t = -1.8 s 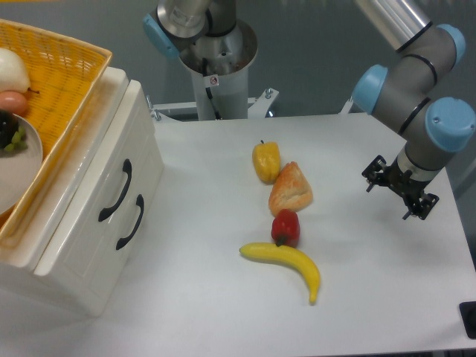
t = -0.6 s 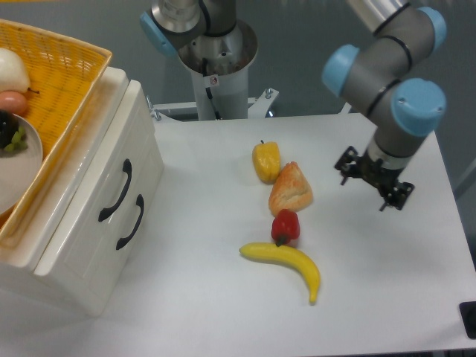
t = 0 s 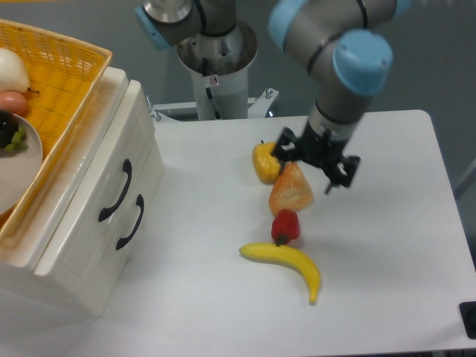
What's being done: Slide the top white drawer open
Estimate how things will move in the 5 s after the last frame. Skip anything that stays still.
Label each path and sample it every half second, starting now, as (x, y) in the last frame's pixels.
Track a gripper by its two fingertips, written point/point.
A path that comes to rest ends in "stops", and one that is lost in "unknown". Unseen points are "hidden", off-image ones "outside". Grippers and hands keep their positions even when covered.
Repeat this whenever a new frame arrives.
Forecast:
gripper: (321, 186)/(277, 169) (235, 165)/(192, 144) (215, 179)/(172, 158) (185, 189)/(143, 168) (170, 203)/(127, 183) (158, 208)/(118, 187) (153, 209)/(119, 192) (147, 208)/(121, 195) (143, 206)/(121, 193) (141, 204)/(124, 195) (143, 202)/(126, 193)

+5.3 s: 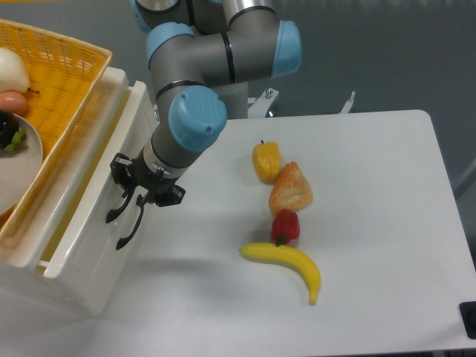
top white drawer: (60, 180) (63, 181) (65, 181) (67, 182) (72, 183) (78, 184) (85, 186) (95, 189) (108, 192) (120, 196) (129, 198)
gripper: (143, 203)/(125, 193) (142, 199)/(128, 192) (141, 196)/(130, 190) (141, 196)/(133, 191) (148, 197)/(140, 193) (155, 199)/(147, 195) (162, 202)/(154, 198) (170, 203)/(163, 200) (185, 213)/(177, 209) (203, 212)/(195, 209) (210, 214)/(202, 211)

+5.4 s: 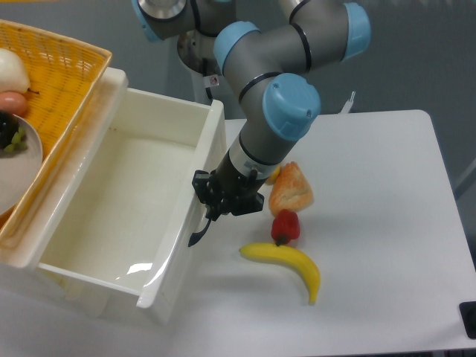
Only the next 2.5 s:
gripper: (216, 217)/(207, 214) (227, 220)/(207, 212) (235, 221)/(209, 210) (281, 221)/(237, 200) (319, 225)/(272, 209) (342, 223)/(299, 203)

